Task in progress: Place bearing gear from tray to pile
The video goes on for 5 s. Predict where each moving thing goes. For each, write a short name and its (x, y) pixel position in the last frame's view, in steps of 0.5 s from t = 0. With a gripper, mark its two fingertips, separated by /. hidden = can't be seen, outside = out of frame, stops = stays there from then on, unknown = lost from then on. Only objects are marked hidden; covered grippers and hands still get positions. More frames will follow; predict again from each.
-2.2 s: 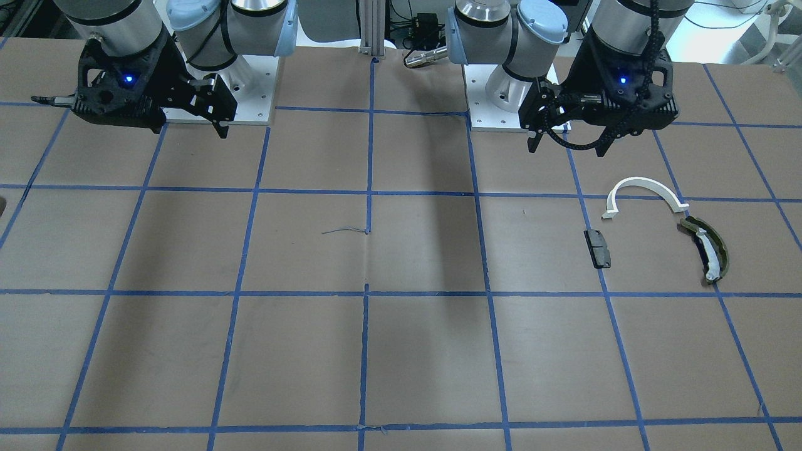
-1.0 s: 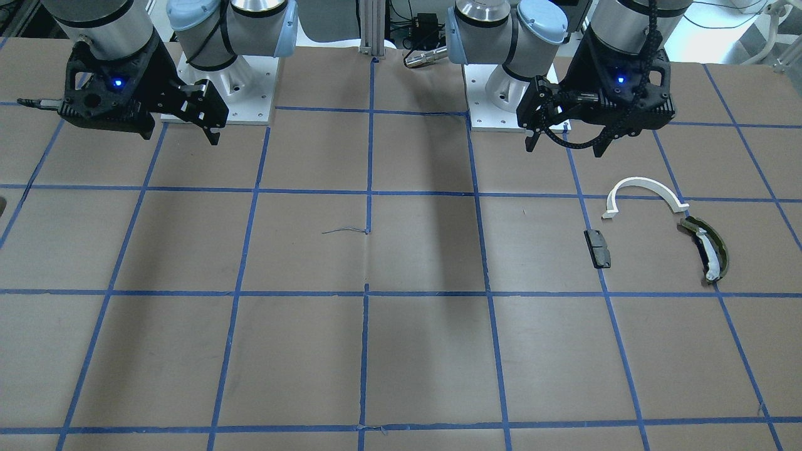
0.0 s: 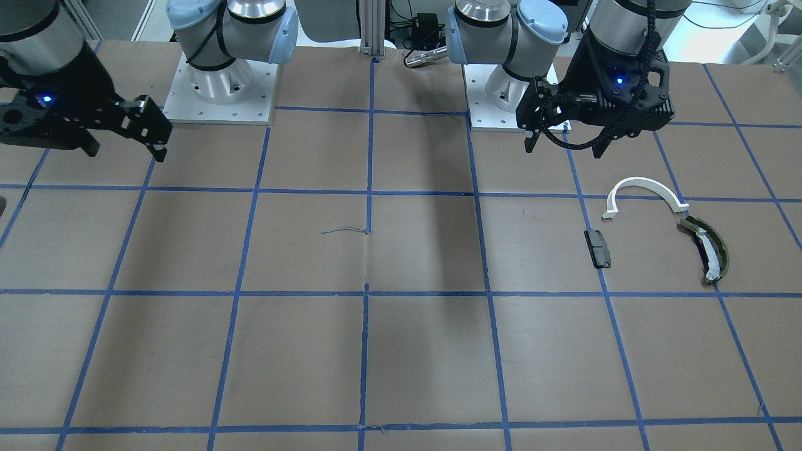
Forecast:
robot's right gripper: (160, 157)/(98, 152) (51, 171)/outside outside outside outside outside outside outside outside outside (54, 250)/(39, 252)

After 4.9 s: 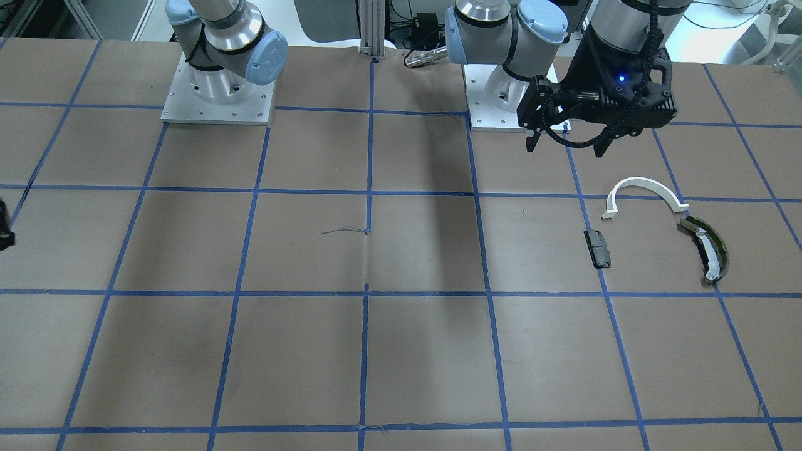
robot's left gripper: (592, 154)/(530, 149) (592, 154)/(530, 149) (592, 154)/(530, 149) (591, 154)/(530, 149) (591, 154)/(530, 148) (591, 153)/(529, 148) (590, 153)/(529, 147) (577, 160)/(518, 155) (492, 194)/(435, 191) (419, 256)/(368, 256) (391, 266)/(345, 270)
robot's right gripper: (12, 240)/outside (204, 261)/(190, 262) (332, 251)/(319, 251) (381, 251)/(369, 252) (382, 252)/(371, 252) (380, 256)/(346, 257) (277, 260)/(224, 257) (88, 233)/(26, 236) outside outside outside

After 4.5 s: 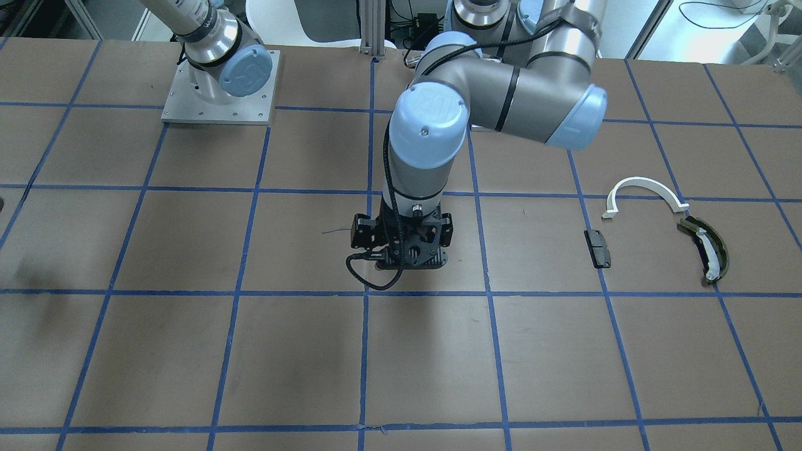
robot's left gripper: (423, 252)/(371, 252) (392, 267)/(346, 270) (404, 261)/(361, 264) (415, 266)/(373, 270) (402, 262)/(366, 266) (399, 256)/(365, 260) (393, 259)/(369, 262) (392, 265)/(369, 267) (390, 264)/(378, 266) (464, 269)/(452, 270) (570, 270)/(559, 270)
robot's right gripper: outside outside outside outside outside outside outside (35, 259)/(19, 260) (97, 260)/(82, 261) (203, 260)/(188, 259) (328, 265)/(315, 264)

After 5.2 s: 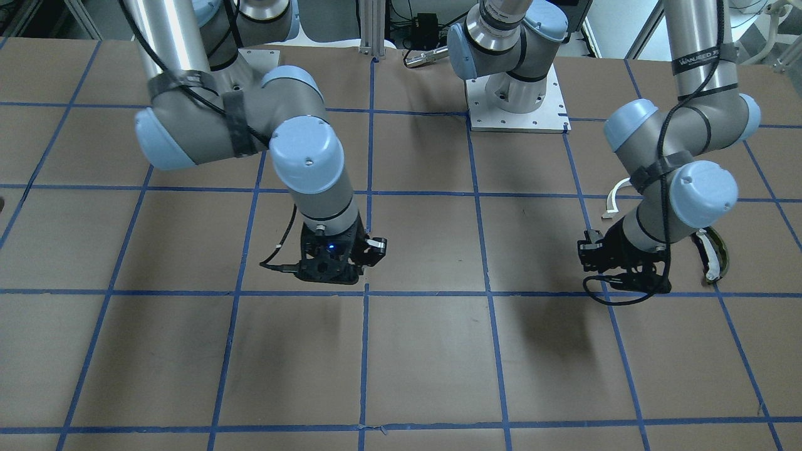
robot's left gripper: (594, 269)/(583, 267) (642, 264)/(631, 262) (662, 256)/(652, 254) (675, 259)/(649, 256) (600, 278)/(564, 276) (465, 275)/(429, 277) (393, 260)/(358, 265) (395, 262)/(363, 268) (395, 264)/(367, 270) (387, 266)/(376, 267) (395, 268)/(385, 269)
robot's right gripper: (357, 268)/(345, 267) (382, 256)/(370, 255) (384, 253)/(366, 251) (378, 250)/(333, 246) (289, 207)/(236, 204) (232, 154)/(174, 151) (230, 151)/(172, 147) (221, 153)/(164, 149) stops

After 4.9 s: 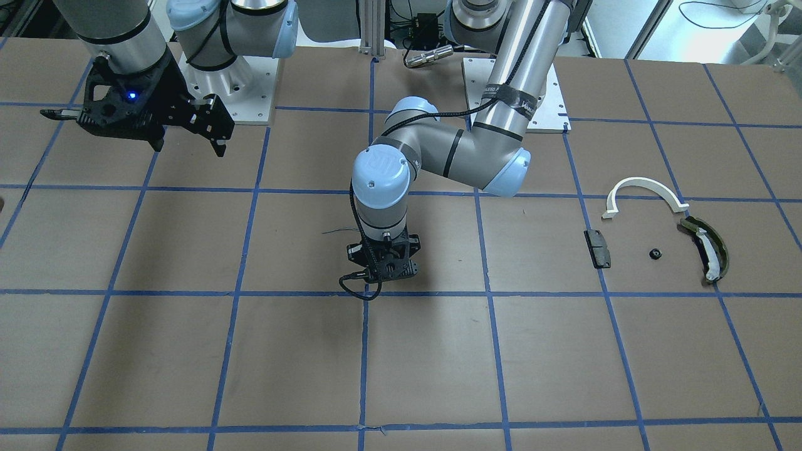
robot's left gripper: (390, 267)/(380, 269) (449, 271)/(438, 272) (592, 267)/(581, 266) (668, 259)/(658, 257) (662, 260)/(652, 257) (651, 256)/(642, 254) (658, 258)/(639, 253) (667, 258)/(643, 252) (621, 238)/(587, 235) (561, 196)/(503, 192) (555, 181)/(495, 176)

